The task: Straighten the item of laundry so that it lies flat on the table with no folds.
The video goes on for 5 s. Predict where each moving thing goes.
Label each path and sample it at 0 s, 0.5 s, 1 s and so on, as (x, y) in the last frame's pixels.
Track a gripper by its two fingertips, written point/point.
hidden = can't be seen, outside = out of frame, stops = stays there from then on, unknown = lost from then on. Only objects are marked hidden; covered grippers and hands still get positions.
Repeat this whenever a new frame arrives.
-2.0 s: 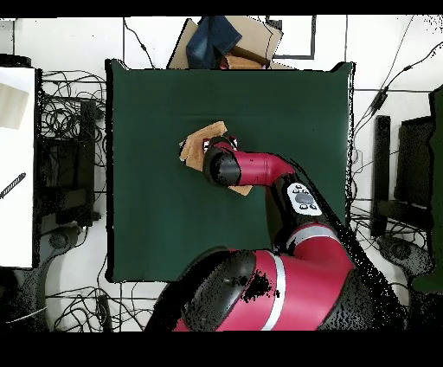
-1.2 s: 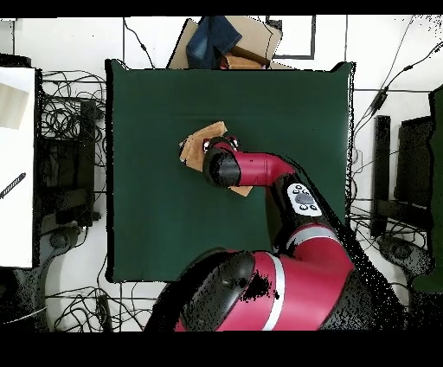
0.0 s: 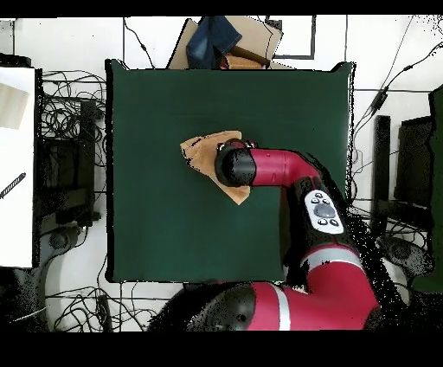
tan towel: (222, 161) (232, 161) (246, 158) (254, 164) (258, 165) (260, 167) (263, 172) (267, 175) stops
gripper: (237, 144)/(237, 144) (259, 151)/(259, 151) (285, 158)/(285, 158) (302, 168)/(302, 168) (302, 168)/(302, 168) (302, 171)/(302, 171) (302, 181)/(302, 181) (304, 195)/(308, 196) (296, 205)/(311, 206) (295, 206)/(309, 207) (271, 199)/(285, 198)

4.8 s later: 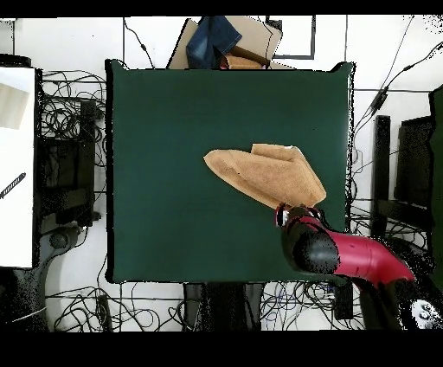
gripper: (290, 205)/(304, 206) (256, 193)/(270, 191) (247, 178)/(260, 176) (259, 172)/(272, 171) (270, 173)/(283, 173) (285, 164)/(299, 164) (282, 149)/(297, 148) (261, 134)/(275, 132) (256, 135)/(270, 133) (260, 143)/(273, 142) (263, 145)/(275, 144)

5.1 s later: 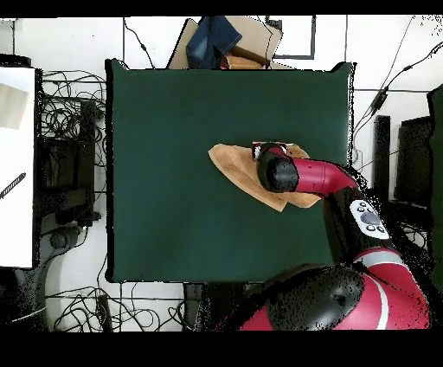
tan towel: (272, 174) (271, 172) (271, 169) (273, 163) (273, 160) (275, 157) stops
gripper: (261, 143)/(273, 142) (261, 139)/(273, 138) (264, 131)/(268, 131) (269, 119)/(269, 119) (271, 114)/(271, 114) (273, 108)/(273, 108) (275, 105)/(275, 105) (272, 100)/(272, 100) (271, 77)/(271, 77) (275, 65)/(284, 62) (271, 54)/(286, 49)

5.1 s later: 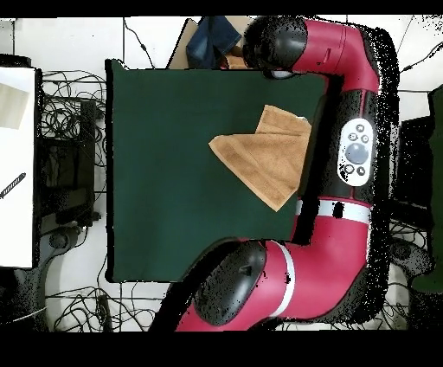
gripper: (269, 53)/(285, 47) (255, 64)/(270, 59) (245, 94)/(258, 89) (234, 119)/(247, 114) (220, 145)/(233, 142) (200, 160)/(214, 159) (197, 160)/(210, 158) (186, 161)/(200, 159) (178, 165)/(191, 164) (195, 168)/(208, 167) (226, 174)/(239, 175)

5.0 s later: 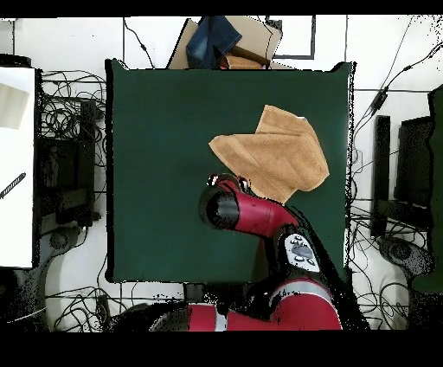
gripper: (227, 174)/(240, 176) (228, 179)/(241, 180) (222, 183)/(234, 183) (222, 182)/(234, 183) (222, 183)/(234, 183) (220, 186)/(232, 185) (214, 179)/(227, 179) (218, 175)/(230, 174) (221, 175)/(234, 174) (222, 175)/(234, 174) (229, 167)/(242, 166)

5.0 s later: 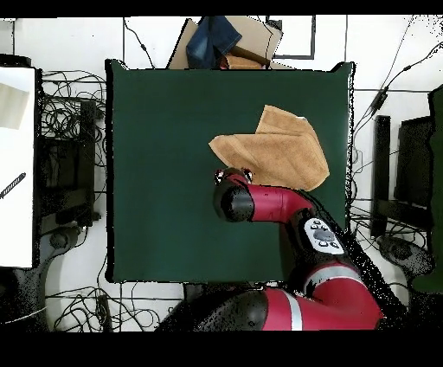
tan towel: (276, 156) (276, 156) (276, 156) (276, 156) (276, 155) (276, 154) (275, 155) (267, 157) (248, 165) (235, 174) (231, 176)
gripper: (227, 170)/(240, 169) (233, 161)/(246, 160) (234, 168)/(246, 168) (232, 171)/(245, 170) (234, 169)/(245, 168) (242, 167)/(242, 167) (242, 167)/(242, 167) (226, 171)/(226, 171) (205, 180)/(205, 180) (191, 192)/(191, 192) (190, 195)/(190, 195)

